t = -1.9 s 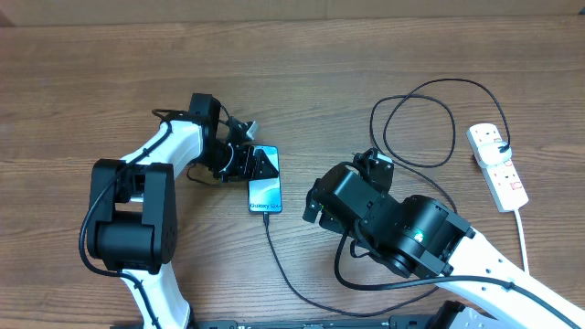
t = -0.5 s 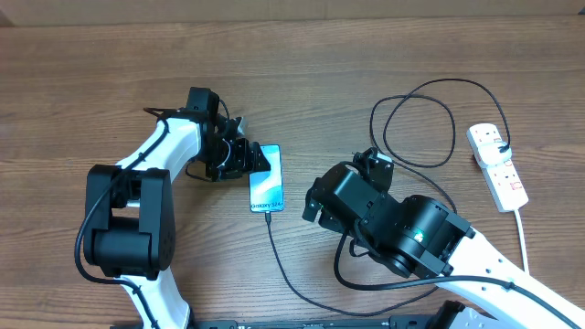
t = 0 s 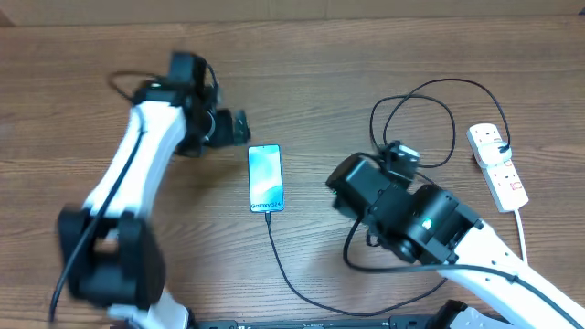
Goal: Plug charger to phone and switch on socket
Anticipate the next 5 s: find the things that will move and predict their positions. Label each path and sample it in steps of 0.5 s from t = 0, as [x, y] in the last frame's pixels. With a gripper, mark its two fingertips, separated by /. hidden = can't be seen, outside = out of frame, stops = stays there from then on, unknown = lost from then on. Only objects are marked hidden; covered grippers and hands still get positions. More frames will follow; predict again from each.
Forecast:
robot's left gripper: [203, 140]/[244, 134] [118, 152]/[180, 141] [66, 242]/[136, 222] [58, 269]/[128, 246] [58, 269]/[128, 246] [59, 269]/[128, 246] [58, 270]/[128, 247] [39, 327]/[109, 301] outside/[116, 323] stops
robot's right gripper: [351, 189]/[383, 203] [443, 209]/[443, 210] [508, 195]/[508, 195] [524, 181]/[524, 181] [525, 165]/[525, 165] [520, 173]/[520, 173] [519, 169]/[519, 169] [518, 165]/[518, 165] [514, 162]/[514, 162] [506, 167]/[506, 167] [522, 153]/[522, 153]

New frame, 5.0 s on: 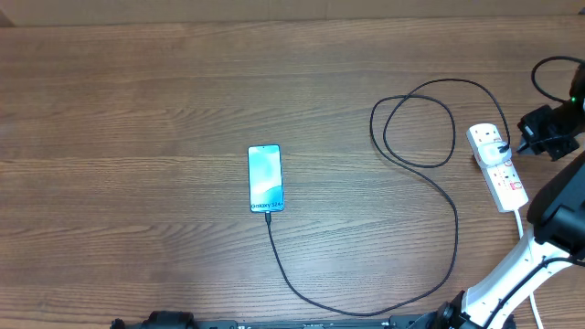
robot's left gripper: outside/[116, 323] outside/[116, 323] outside/[116, 323] outside/[116, 323] outside/[115, 323] outside outside stops
robot's right gripper: [522, 153]/[522, 153] [516, 159]/[516, 159] [511, 165]/[511, 165] [525, 166]/[525, 166] [565, 147]/[565, 147] [580, 134]/[580, 134] [568, 132]/[568, 132] [576, 168]/[579, 171] [516, 224]/[582, 233] [519, 226]/outside [504, 194]/[570, 205]

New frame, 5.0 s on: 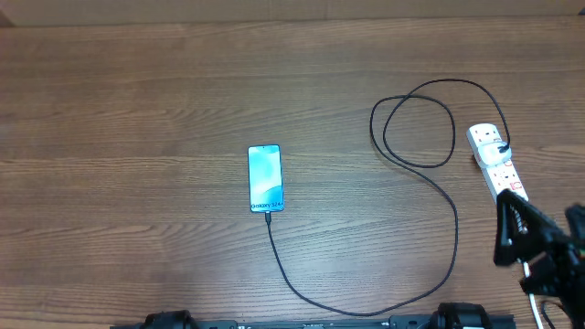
robot's left gripper: outside outside outside outside outside outside outside outside outside outside/[124, 303] [147, 211]/[193, 203]
robot's right gripper: [504, 194]/[570, 205] [457, 163]/[511, 159] [432, 181]/[484, 163] [422, 187]/[474, 168] [415, 184]/[465, 170] [415, 186]/[461, 181] [422, 184]/[469, 182] stops

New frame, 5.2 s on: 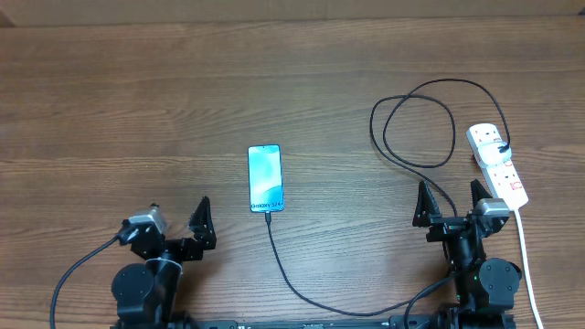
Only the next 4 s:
robot's left gripper: [159, 205]/[203, 200] [157, 194]/[202, 191] stops

